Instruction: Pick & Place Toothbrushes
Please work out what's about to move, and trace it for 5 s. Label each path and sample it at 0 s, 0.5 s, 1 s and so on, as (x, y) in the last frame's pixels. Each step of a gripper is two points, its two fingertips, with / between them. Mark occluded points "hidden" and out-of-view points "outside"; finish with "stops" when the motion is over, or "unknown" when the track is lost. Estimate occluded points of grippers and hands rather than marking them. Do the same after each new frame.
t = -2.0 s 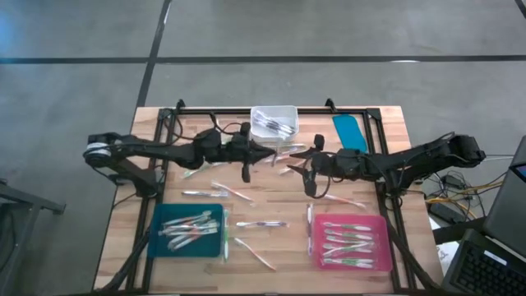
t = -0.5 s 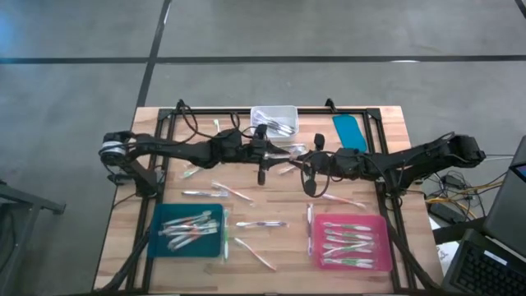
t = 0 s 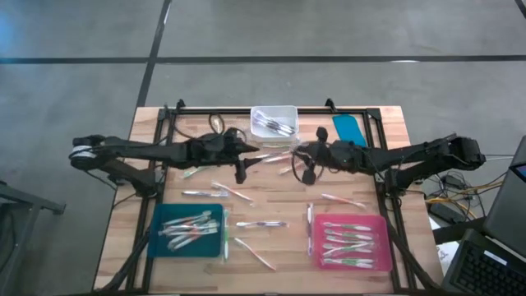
wrapped dark toothbrush: (292, 147) (284, 125) (271, 123) stops
robot's left gripper: (259, 149)/(261, 158) (253, 153)/(255, 161) (256, 174)/(256, 184) (256, 180)/(254, 191) (256, 181)/(254, 191) (256, 182)/(254, 192) (255, 185)/(254, 194) (244, 181)/(244, 191) (242, 182)/(242, 192) (239, 182)/(237, 192) (238, 186)/(236, 195)
robot's right gripper: (291, 151)/(291, 150) (290, 132)/(290, 131) (280, 124)/(281, 123) (283, 126)/(283, 125) (282, 127)/(284, 121) (282, 129)/(285, 122) (282, 156)/(283, 152) (282, 160)/(283, 156) (283, 162)/(285, 156) stops

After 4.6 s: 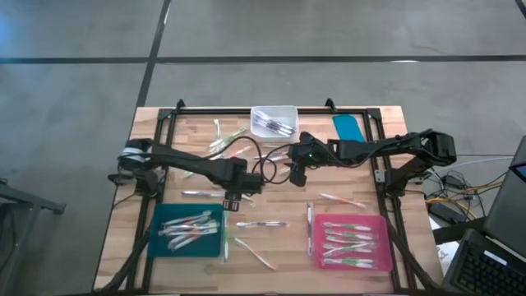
wrapped orange toothbrush: (233, 192) (233, 192) (233, 192) (236, 189) (256, 176) (266, 170) (269, 168) (269, 167) (273, 170) (289, 178) (289, 179)
robot's left gripper: (238, 183)/(237, 192) (239, 187)/(237, 196) (238, 193)/(236, 198) (243, 187)/(243, 189) (264, 174)/(264, 176) (269, 168)/(269, 169) (271, 165)/(271, 166) (272, 163)/(273, 165) (269, 160)/(270, 167) (262, 161)/(263, 177) (274, 174)/(272, 189)
robot's right gripper: (284, 164)/(286, 155) (285, 164)/(287, 157) (285, 164)/(287, 157) (287, 164)/(289, 159) (282, 168)/(283, 164) (274, 175)/(273, 168) (268, 175)/(267, 165) (267, 172)/(267, 167) (276, 175)/(276, 174) (308, 185)/(308, 184) (305, 185)/(305, 184)

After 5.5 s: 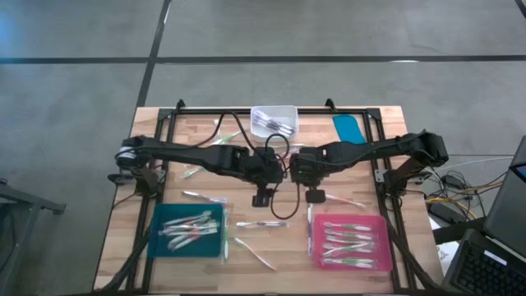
wrapped orange toothbrush: (286, 178) (284, 178) (284, 178) (283, 178) (264, 183) (240, 192) (212, 212) (202, 217) (198, 219) (193, 221) (191, 222)
robot's left gripper: (278, 175)/(277, 190) (278, 168)/(279, 182) (279, 172)/(280, 178) (279, 175)/(279, 176) (262, 174)/(263, 175) (231, 192)/(231, 194) (199, 212)/(199, 214) (189, 219)/(189, 220) (183, 222)/(183, 224) (173, 223)/(173, 225) (172, 220)/(174, 226)
robot's right gripper: (302, 181)/(302, 181) (300, 178)/(300, 178) (300, 178)/(300, 178) (300, 179)/(300, 177) (309, 181)/(309, 171) (310, 178)/(310, 167) (304, 176)/(305, 167) stops

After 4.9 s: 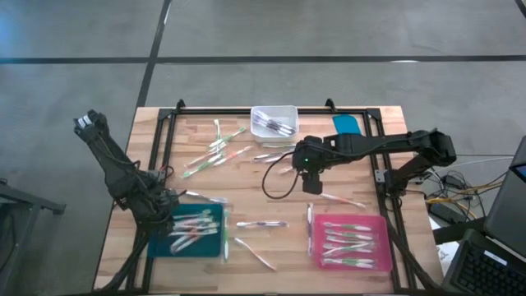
wrapped dark toothbrush: (262, 224) (262, 224) (262, 224) (262, 224) (262, 224) (262, 224) (262, 224) (262, 224) (262, 224) (274, 199) (276, 151)
robot's left gripper: (172, 220)/(173, 226) (170, 223)/(173, 229) (194, 200)/(198, 206) (216, 185)/(218, 195) (225, 171)/(230, 180) (227, 170)/(233, 178) stops
robot's right gripper: (300, 175)/(300, 165) (303, 176)/(303, 165) (308, 176)/(308, 166) (295, 181)/(294, 171) (288, 201)/(287, 192) (282, 214)/(281, 206) (274, 229)/(272, 219) (275, 230)/(273, 222) (274, 224)/(273, 221) (285, 198)/(285, 197) (289, 154)/(289, 153)

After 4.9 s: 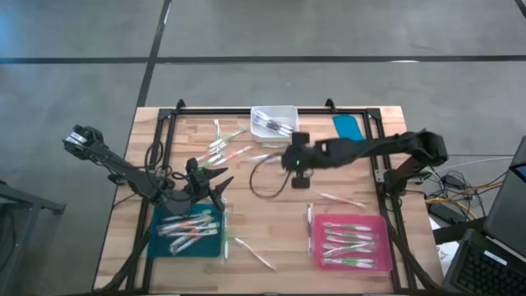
wrapped dark toothbrush: (275, 157) (279, 126) (276, 122) stops
robot's left gripper: (228, 168)/(233, 176) (228, 167)/(233, 175) (228, 166)/(234, 174) (228, 165)/(233, 173) (228, 165)/(233, 173) (228, 165)/(233, 173) (228, 165)/(233, 173) (228, 165)/(233, 173) (227, 161)/(233, 168) (212, 154)/(218, 161) (198, 156)/(204, 162)
robot's right gripper: (287, 162)/(287, 161) (289, 128)/(289, 128) (288, 124)/(289, 124) (286, 128)/(287, 128) (284, 129)/(287, 122) (293, 134)/(295, 125) (306, 133)/(307, 126) (305, 137)/(306, 133) (293, 153)/(293, 151) (279, 163)/(279, 159) (277, 164)/(278, 157)

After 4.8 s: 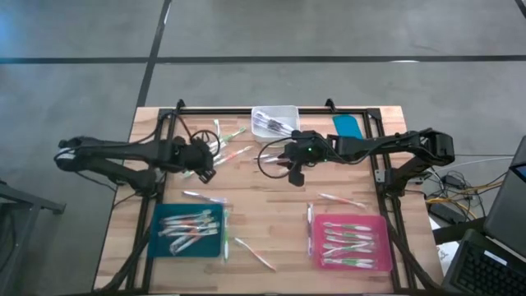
wrapped green toothbrush: (203, 166) (203, 166) (203, 167) (203, 168) (203, 167) (204, 163) (224, 165) (241, 167) (250, 162) (259, 159) (263, 155)
robot's left gripper: (200, 155)/(206, 161) (198, 162)/(203, 168) (201, 161)/(205, 168) (203, 163)/(207, 170) (206, 167)/(207, 169) (203, 163)/(204, 164) (228, 168)/(228, 169) (244, 168)/(243, 169) (252, 161)/(252, 161) (262, 159)/(261, 159) (266, 153)/(265, 153)
robot's right gripper: (277, 163)/(278, 158) (277, 166)/(277, 158) (277, 166)/(277, 158) (277, 166)/(277, 158) (277, 165)/(278, 160) (278, 165)/(278, 162) (280, 166)/(281, 162) (280, 171)/(280, 165) (271, 175)/(271, 168) stops

